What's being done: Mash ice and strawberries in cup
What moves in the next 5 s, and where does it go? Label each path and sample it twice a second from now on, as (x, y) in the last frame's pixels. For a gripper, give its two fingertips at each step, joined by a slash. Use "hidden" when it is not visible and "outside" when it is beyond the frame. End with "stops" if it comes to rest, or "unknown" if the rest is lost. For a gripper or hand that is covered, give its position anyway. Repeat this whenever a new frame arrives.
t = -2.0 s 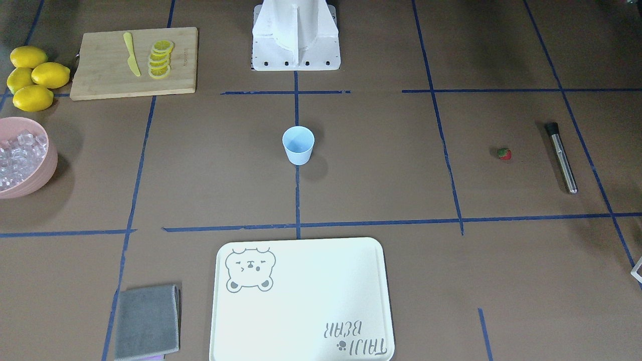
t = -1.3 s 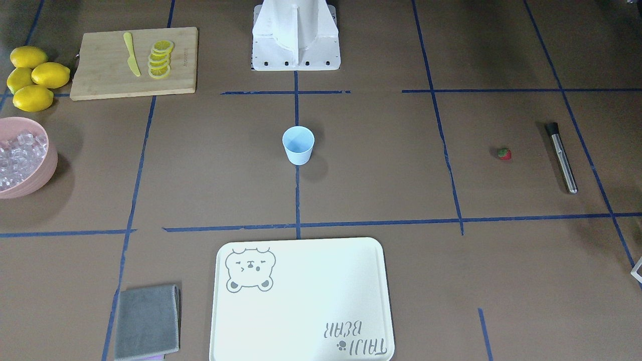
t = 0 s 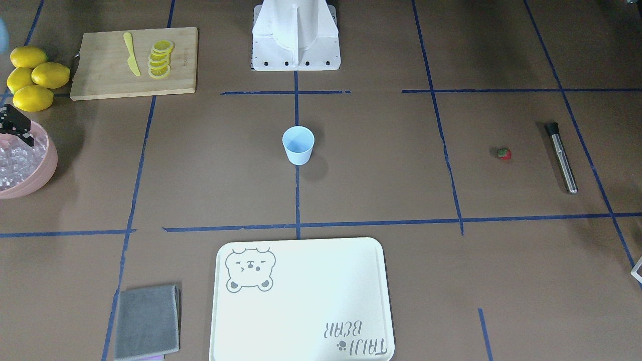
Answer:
clear ice cube: (22, 159) (22, 159) (22, 159) (28, 164) (35, 170) (68, 172) (179, 163) (258, 142) (291, 130) (294, 139) (298, 148)
robot's right gripper: (33, 144)/outside (36, 149)/(4, 159) (35, 154)/(13, 162) (30, 156)/(20, 160) (28, 161)/(18, 165) (76, 177)/(65, 180) (193, 172)/(183, 174) (276, 140)/(266, 140) (298, 133)/(288, 133) (301, 135)/(292, 135) (312, 130)/(285, 130)

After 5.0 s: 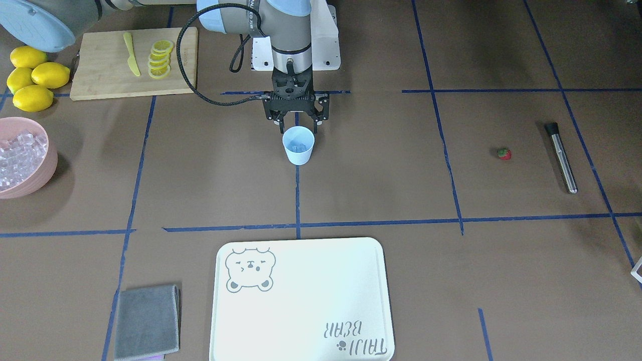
robot's right gripper: (313, 129)/(284, 129) (286, 149)/(249, 149) (193, 158)/(152, 163) (87, 142)/(41, 152) (23, 132)/outside (13, 141)/outside (11, 144)/outside (7, 148)/outside (3, 148)/outside (21, 142)/(9, 146) (142, 150)/(131, 153)

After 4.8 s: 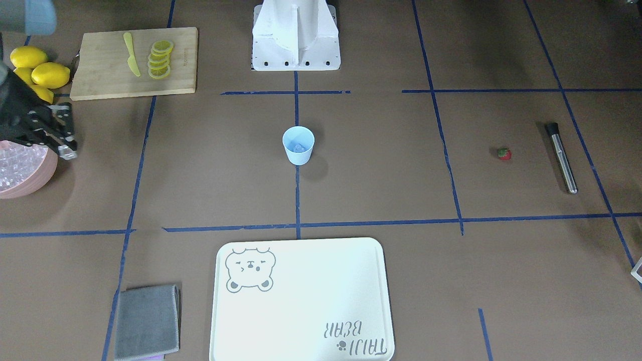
clear ice cube: (67, 152) (149, 145) (231, 137) (296, 134) (299, 146) stops
robot's right gripper: (75, 148)/(63, 151) (203, 145)/(192, 147) (281, 131)/(270, 132) (302, 128)/(292, 128) (306, 127)/(288, 127) (311, 127)/(274, 127) (236, 149)/(195, 152) (115, 157)/(73, 169) (38, 142)/outside (22, 146)/outside (14, 157)/outside

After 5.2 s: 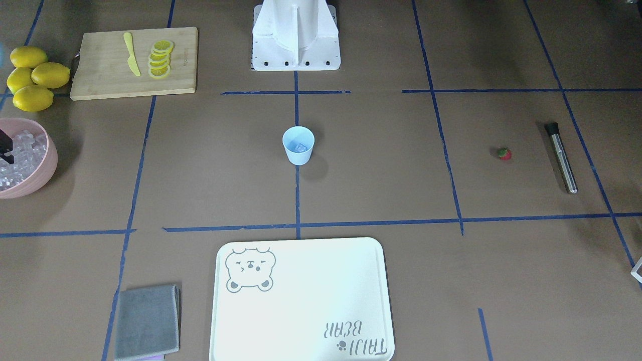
clear ice cube: (3, 170) (3, 170) (5, 171) (8, 171) (49, 167) (158, 155) (267, 142) (288, 142) (294, 144) (299, 146) (299, 146)
robot's right gripper: (13, 161)/outside (12, 167)/outside (7, 168)/outside (5, 168)/outside (57, 172)/(44, 176) (194, 164)/(183, 167) (283, 141)/(273, 142) (304, 134)/(294, 134) (315, 128)/(284, 130) (286, 148)/(250, 151) (172, 178)/(130, 186)

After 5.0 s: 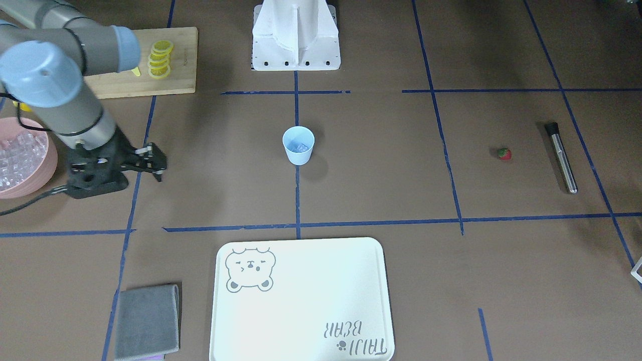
red strawberry: (505, 153) (505, 153) (505, 153) (505, 153) (505, 153) (505, 153) (505, 153) (505, 153) (506, 153) (504, 153) (458, 151)
robot's left gripper: outside outside outside outside (623, 135)/(588, 128) (564, 146)/(531, 143) (530, 150)/(499, 147) (522, 155)/(492, 152) (518, 158)/(495, 156) (510, 158)/(498, 157) (494, 159)/(482, 157)
robot's right gripper: (161, 177)/(119, 186) (3, 155)/outside outside outside stops

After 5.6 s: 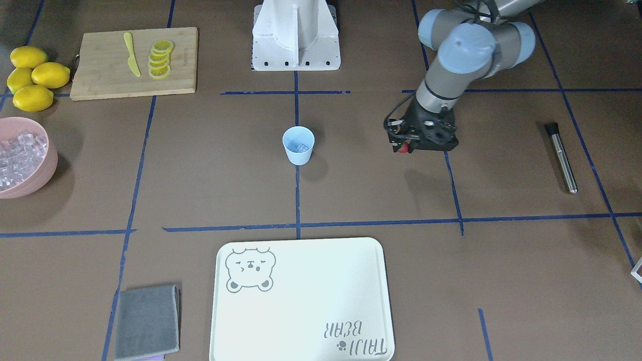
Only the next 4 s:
red strawberry: (402, 147) (365, 139) (327, 130) (297, 125) (299, 134) (300, 143) stops
robot's left gripper: (408, 151)/(395, 150) (341, 129)/(328, 129) (312, 124)/(298, 124) (306, 122)/(283, 123) (323, 124)/(286, 125) (406, 136)/(369, 133) (534, 133)/(495, 127) (606, 121)/(566, 115) (612, 141)/(576, 138)

